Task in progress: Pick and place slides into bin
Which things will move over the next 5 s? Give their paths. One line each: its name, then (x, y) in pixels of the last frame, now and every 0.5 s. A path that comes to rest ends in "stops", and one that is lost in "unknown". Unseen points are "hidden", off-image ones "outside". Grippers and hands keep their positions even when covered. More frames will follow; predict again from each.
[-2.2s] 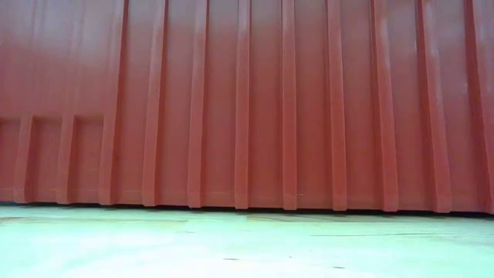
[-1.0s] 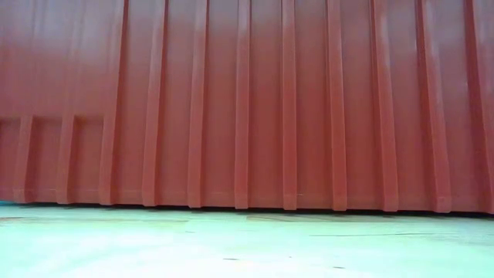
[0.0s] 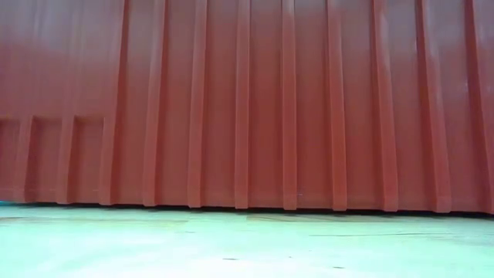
red ribbed plastic bin: (279, 102) (279, 102) (280, 102) (281, 102) (282, 102) (294, 102) (299, 102) stops

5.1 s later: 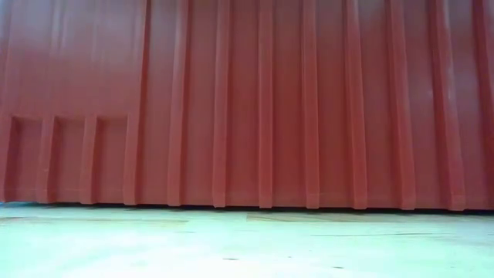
red ribbed plastic bin: (299, 102) (272, 103) (272, 103) (272, 103) (272, 103) (267, 103) (251, 103) stops

